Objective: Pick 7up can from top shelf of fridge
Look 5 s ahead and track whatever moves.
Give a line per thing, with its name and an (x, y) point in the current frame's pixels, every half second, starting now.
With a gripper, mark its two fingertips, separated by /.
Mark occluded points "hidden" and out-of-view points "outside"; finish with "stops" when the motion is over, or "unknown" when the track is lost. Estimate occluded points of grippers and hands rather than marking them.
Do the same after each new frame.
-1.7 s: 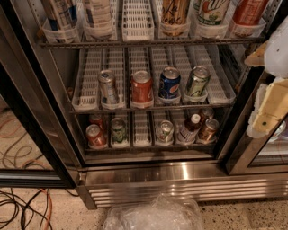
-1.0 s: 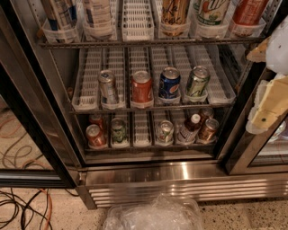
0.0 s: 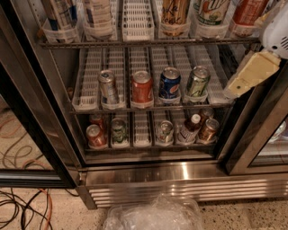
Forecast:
robot gripper with yellow fingers: (228, 94)/(256, 23) (218, 86)/(251, 17) (207, 78)/(245, 16) (194, 70)/(238, 18) (184, 59)/(233, 20) (184, 57)/(234, 20) (189, 51)/(237, 22) (197, 40)/(241, 22) (210, 25)/(247, 16) (207, 16)/(244, 11) (202, 11)/(240, 8)

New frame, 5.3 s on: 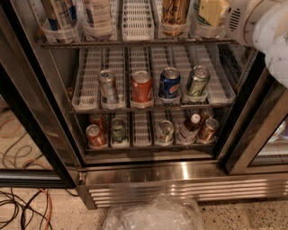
white and green 7up can: (213, 11) (212, 11) (211, 11) (210, 11) (209, 11) (208, 11) (207, 11) (207, 10) (207, 9) (207, 8) (207, 6)
robot gripper with yellow fingers: (200, 8)/(238, 7) (199, 5)/(235, 4) (197, 2)/(232, 2) (195, 1)/(230, 1) (194, 2)/(227, 1) (191, 6)/(224, 4) (190, 8)/(222, 5) stops

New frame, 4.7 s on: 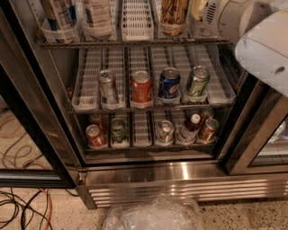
white and green 7up can: (207, 8) (207, 6) (206, 4) (206, 3) (206, 2) (207, 0) (207, 0) (202, 0) (189, 0) (180, 3) (182, 19)
gold LaCroix can: (175, 12) (175, 12) (175, 12) (175, 12) (175, 12) (175, 12) (175, 12) (174, 11) (172, 8) (169, 7) (166, 7)
robot gripper with yellow fingers: (192, 8)/(221, 5) (191, 7)/(221, 4) (191, 5)/(220, 2) (191, 4)/(220, 1) (190, 4)/(220, 1) (191, 2)/(220, 0) (191, 1)/(220, 0) (187, 1)/(216, 0) (175, 0)/(204, 0) (166, 0)/(195, 0) (165, 7)/(197, 4)

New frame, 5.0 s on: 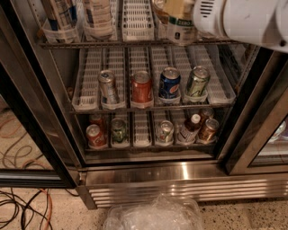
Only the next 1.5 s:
white and green 7up can: (182, 19) (184, 27) stops
robot gripper with yellow fingers: (165, 7)/(197, 4) (165, 14)/(199, 9) stops

